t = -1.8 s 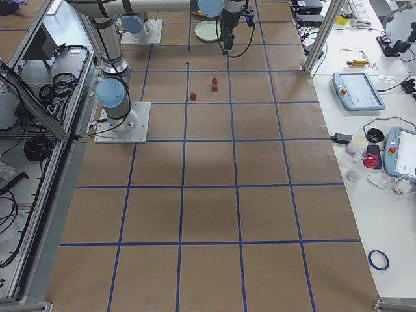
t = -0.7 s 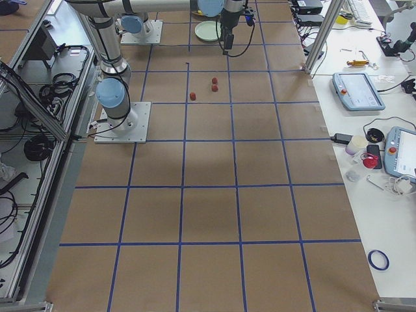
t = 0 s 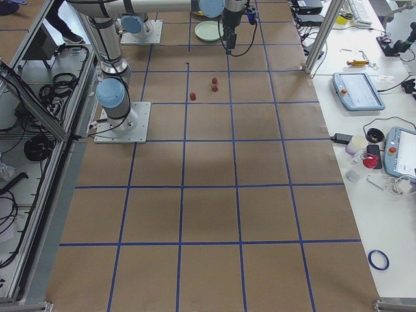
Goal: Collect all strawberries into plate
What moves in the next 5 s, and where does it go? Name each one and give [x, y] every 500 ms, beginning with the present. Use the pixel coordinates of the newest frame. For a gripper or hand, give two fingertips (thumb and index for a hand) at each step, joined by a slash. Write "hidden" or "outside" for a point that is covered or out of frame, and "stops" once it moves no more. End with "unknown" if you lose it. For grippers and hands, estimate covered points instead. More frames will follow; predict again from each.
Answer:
person's hand: outside outside outside outside [73, 16]/[75, 23] outside outside outside [59, 57]/[56, 62] stops
robot's right gripper: [225, 41]/[228, 54] [223, 46]/[225, 58] [223, 50]/[226, 63] [216, 62]/[219, 74] [212, 64]/[215, 76] [213, 68]/[216, 79] [212, 73]/[215, 82] [211, 74]/[214, 83] [211, 74]/[214, 83] [211, 76]/[214, 84] [212, 79]/[214, 83]

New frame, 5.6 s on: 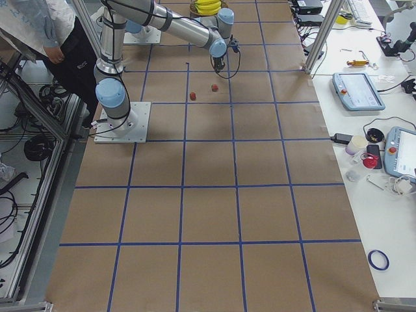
red strawberry: [217, 70] [213, 67] [208, 64] [206, 62] [205, 62] [205, 62] [205, 62] [205, 62] hidden hidden hidden
person's hand: [63, 57]/[60, 62] [63, 74]/[61, 79] [64, 91]/[62, 96] [68, 107]/[66, 111] [75, 120]/[71, 126] [79, 130]/[74, 139] [63, 150]/[58, 158] [48, 169]/[42, 177] [31, 201]/[26, 208] [26, 205]/[21, 211] [39, 159]/[36, 164]
robot's right gripper: [215, 69]/[217, 73] [209, 62]/[211, 66] [206, 61]/[207, 64] [204, 61]/[206, 64] [203, 55]/[208, 65] [210, 61]/[215, 70] [217, 74]/[222, 84] [214, 75]/[217, 86] [212, 78]/[214, 90] [210, 82]/[211, 91] [211, 87]/[212, 90]

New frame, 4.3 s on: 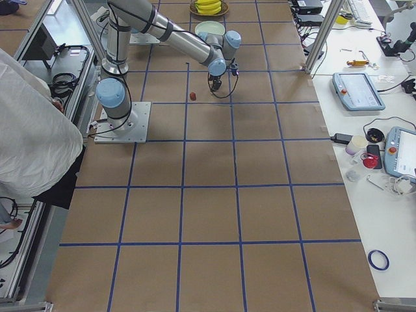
red strawberry: [214, 88] [216, 87] [218, 83] [221, 72] hidden hidden [220, 65] hidden hidden hidden hidden
person's hand: [21, 222]/[16, 228] [34, 176]/[30, 181] [43, 145]/[40, 150] outside outside [43, 77]/[44, 83] outside outside outside outside outside
robot's right gripper: [210, 80]/[212, 91] [211, 87]/[211, 91] [216, 83]/[216, 86] [220, 69]/[221, 72] [218, 62]/[219, 65] [216, 61]/[216, 64] [215, 57]/[217, 65] [213, 58]/[218, 68] [210, 66]/[209, 75] [207, 84]/[198, 90] [206, 90]/[195, 96]

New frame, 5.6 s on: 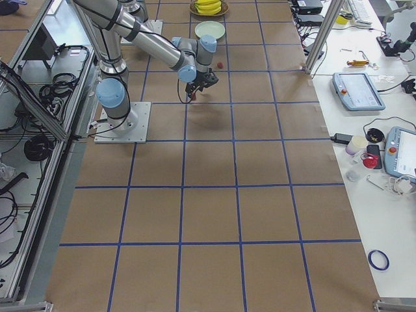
red strawberry: [192, 96] [194, 95] [197, 94] [204, 85] [217, 67] [219, 60] [218, 56] [217, 56] [216, 59] stops
robot's right gripper: [200, 91]/[189, 97] [198, 92]/[189, 97] [196, 94]/[192, 96] [208, 85]/[204, 87] [222, 63]/[219, 66] [225, 52]/[223, 56] [220, 50]/[218, 53] [218, 53]/[216, 56] [217, 52]/[215, 58] [220, 42]/[216, 53] [224, 40]/[221, 51]

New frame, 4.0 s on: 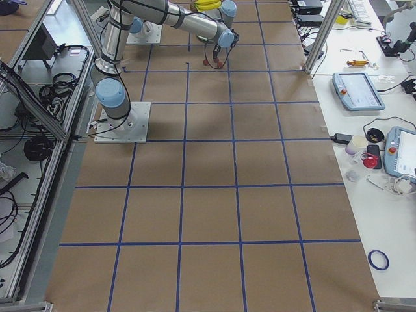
robot's left gripper: outside outside outside/[212, 0] outside/[213, 6] [218, 3]/[218, 13] [221, 12]/[222, 21] [221, 27]/[222, 36] [220, 37]/[219, 46] [219, 47]/[217, 54] [218, 52]/[215, 59] [216, 54]/[213, 61]
robot's right gripper: [217, 52]/[215, 58] [220, 42]/[216, 52] [224, 41]/[222, 52] [224, 49]/[223, 59] [216, 43]/[215, 54] [205, 34]/[204, 46] [201, 36]/[202, 49] [198, 42]/[199, 54] [197, 45]/[198, 57] [197, 48]/[198, 60] [197, 50]/[198, 63]

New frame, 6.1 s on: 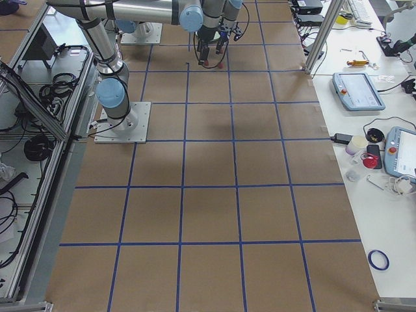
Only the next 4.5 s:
robot's left gripper: [218, 49]/[217, 52] [218, 27]/[216, 30] [211, 21]/[209, 24] [211, 22]/[208, 25] [218, 19]/[213, 27] [225, 30]/[220, 38] [227, 44]/[220, 49] [228, 53]/[222, 57] [227, 58]/[220, 63] [224, 63]/[219, 66]

